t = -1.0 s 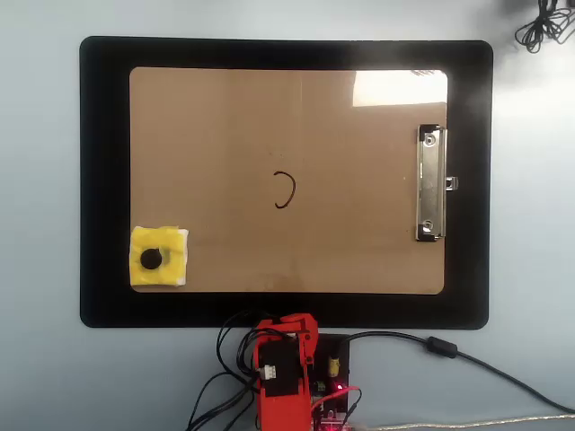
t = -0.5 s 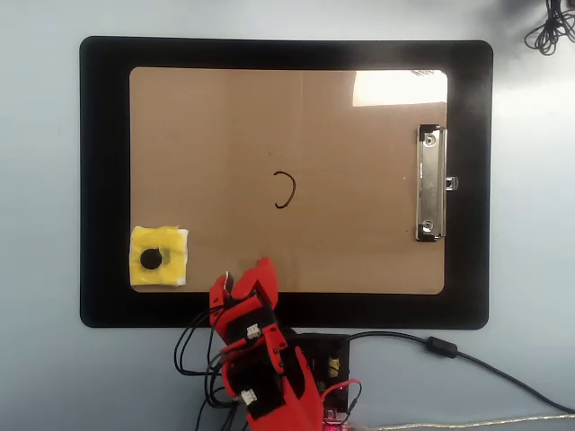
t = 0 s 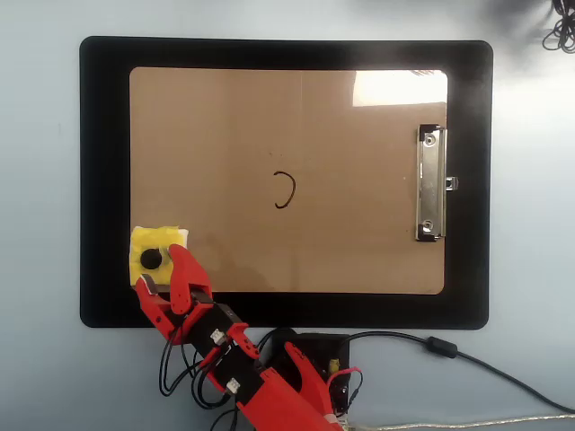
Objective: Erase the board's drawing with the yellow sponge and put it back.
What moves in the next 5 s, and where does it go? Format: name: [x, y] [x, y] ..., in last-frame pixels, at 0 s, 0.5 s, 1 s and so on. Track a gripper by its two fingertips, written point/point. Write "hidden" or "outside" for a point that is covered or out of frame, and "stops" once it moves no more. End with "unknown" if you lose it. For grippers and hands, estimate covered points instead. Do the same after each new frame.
yellow sponge with black knob: [158, 256] [158, 257] [158, 257] [157, 258] [203, 239] [285, 230] [291, 221] [291, 233] [285, 237] [276, 223] [270, 193]
red robot gripper: [142, 277]/[172, 247] [141, 274]/[167, 246] [140, 271]/[162, 245] [139, 268]/[157, 244] [187, 241]/[211, 226] [269, 220]/[295, 216] [275, 210]/[301, 208] [277, 221]/[303, 221] [270, 226]/[296, 225] [262, 212]/[288, 210] [257, 181]/[283, 179]

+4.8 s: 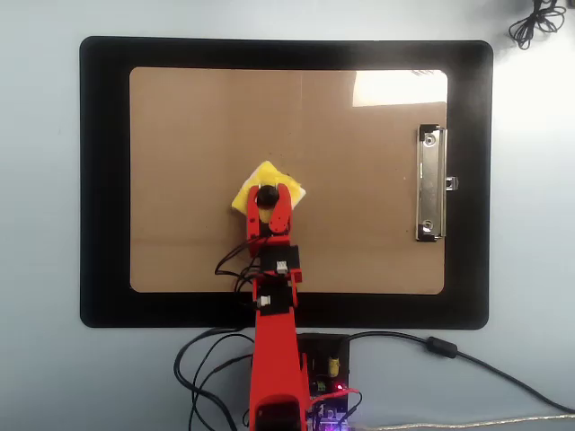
yellow sponge with black knob: [269, 198] [273, 185] [283, 187] [290, 216] [280, 228] [261, 232] [194, 236] [150, 267] [157, 266] [160, 257] [163, 252]
red robot gripper: [255, 187]/[281, 185] [260, 172]/[287, 171] [270, 175]/[297, 175] [279, 205]/[305, 206] [268, 217]/[293, 216] [246, 223]/[272, 219] [176, 233]/[201, 219] [129, 269]/[152, 247] [131, 270]/[155, 247] [124, 267]/[154, 241] [143, 265]/[179, 239]

